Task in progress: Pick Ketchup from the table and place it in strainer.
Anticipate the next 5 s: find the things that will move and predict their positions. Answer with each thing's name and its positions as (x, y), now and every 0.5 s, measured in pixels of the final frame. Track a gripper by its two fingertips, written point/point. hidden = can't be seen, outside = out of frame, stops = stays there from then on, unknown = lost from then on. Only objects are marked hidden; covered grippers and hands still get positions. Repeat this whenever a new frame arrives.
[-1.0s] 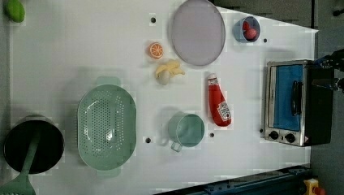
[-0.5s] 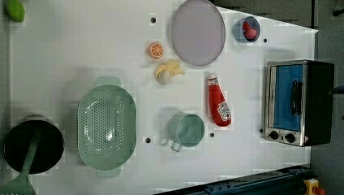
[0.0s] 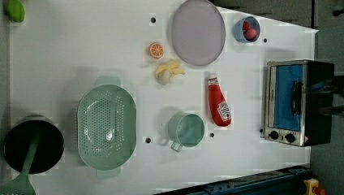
red ketchup bottle: (218, 103) (218, 103) (218, 103) (218, 103) (218, 102) (223, 100) (271, 89) (228, 101) (164, 124) (122, 138) (114, 133)
robot gripper: (306, 89)/(318, 111) (246, 104)/(265, 110) (232, 106)/(247, 106) (217, 104)/(230, 104) (212, 107)/(225, 105) (215, 107)/(229, 105) (260, 97)/(278, 98) (216, 110)/(234, 111) (150, 133)/(169, 134) (147, 134)/(164, 140) (215, 109)/(230, 124)

